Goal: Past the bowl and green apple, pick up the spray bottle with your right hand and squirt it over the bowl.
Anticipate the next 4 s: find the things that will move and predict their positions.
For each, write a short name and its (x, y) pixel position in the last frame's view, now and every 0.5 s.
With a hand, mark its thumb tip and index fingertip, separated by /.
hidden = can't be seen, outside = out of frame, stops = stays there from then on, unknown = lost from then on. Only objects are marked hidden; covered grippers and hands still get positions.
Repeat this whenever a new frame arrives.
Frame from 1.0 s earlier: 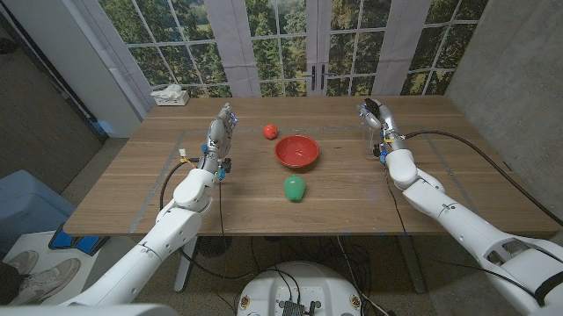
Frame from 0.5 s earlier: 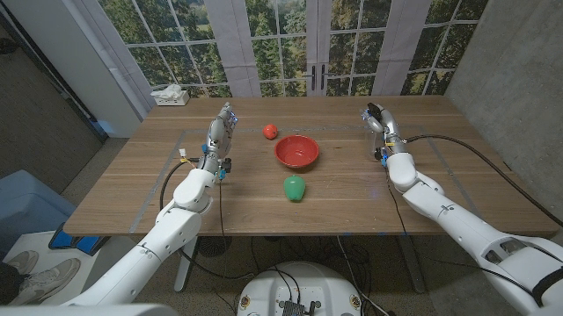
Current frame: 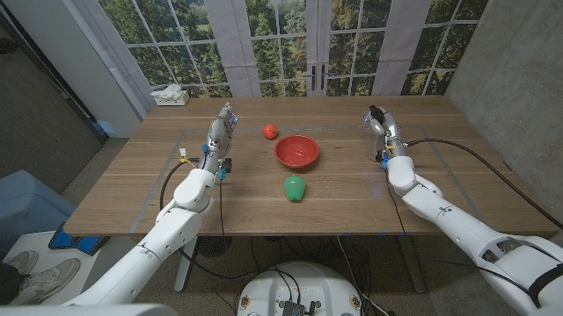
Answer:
clear spray bottle with black trigger: (377, 134) (378, 135) (379, 136) (381, 139) (383, 141) stops
right robot hand: (366, 117)/(369, 111) (369, 118)/(372, 112) (370, 117)/(374, 111) (375, 116)/(380, 111) (380, 115)/(387, 111) (385, 114)/(393, 111) (385, 111)/(391, 104) (378, 117)/(384, 103) (372, 118)/(378, 104)

